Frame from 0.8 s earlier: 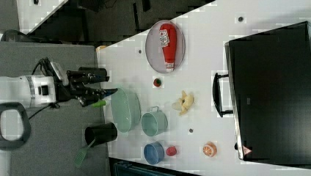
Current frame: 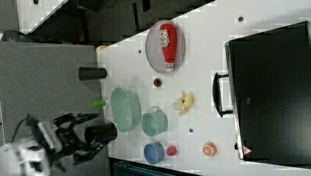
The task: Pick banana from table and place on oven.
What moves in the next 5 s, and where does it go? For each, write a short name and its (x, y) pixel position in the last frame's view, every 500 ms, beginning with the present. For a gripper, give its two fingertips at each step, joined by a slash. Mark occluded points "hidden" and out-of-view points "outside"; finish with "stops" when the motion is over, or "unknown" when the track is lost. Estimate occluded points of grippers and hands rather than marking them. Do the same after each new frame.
plush peeled banana: (184, 103) (184, 103) (184, 103) (184, 102) (182, 101) (180, 100) (153, 98) (159, 98) (190, 98) (214, 103) (235, 109)
black two-finger gripper: (99, 115)/(108, 142) (129, 109)/(139, 131) (159, 103)/(170, 120) (174, 95)/(185, 109) (174, 97)/(184, 106) (174, 98)/(184, 103) (149, 96)/(158, 101) (154, 96)/(165, 103) (183, 96)/(196, 106) (182, 92)/(197, 104) (175, 86)/(192, 101)

